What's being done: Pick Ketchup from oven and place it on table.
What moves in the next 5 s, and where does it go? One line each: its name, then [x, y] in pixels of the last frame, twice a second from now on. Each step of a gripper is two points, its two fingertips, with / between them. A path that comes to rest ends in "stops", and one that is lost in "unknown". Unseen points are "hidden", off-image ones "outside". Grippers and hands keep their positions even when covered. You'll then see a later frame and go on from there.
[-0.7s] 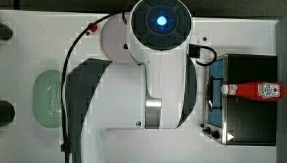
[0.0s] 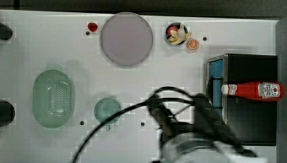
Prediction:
red ketchup bottle: [256, 91] [256, 91] [256, 91] [256, 91] [256, 91] [256, 92] [256, 93] [245, 84] [225, 74] hidden hidden
gripper: [181, 135]/[158, 104] [214, 118]/[203, 88] [246, 117]/[242, 90] [271, 112]/[269, 86] [268, 106]/[268, 82] [260, 105]/[260, 83] [264, 103]/[265, 87] [275, 98]/[275, 80] [238, 81]/[232, 62] [169, 68]/[156, 52] [139, 77]/[128, 64]

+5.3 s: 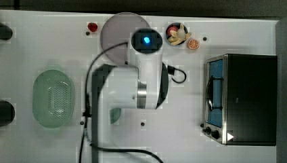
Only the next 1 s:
gripper: [146, 89]/[137, 77] [160, 101]/[153, 90] [156, 106]/[147, 91]

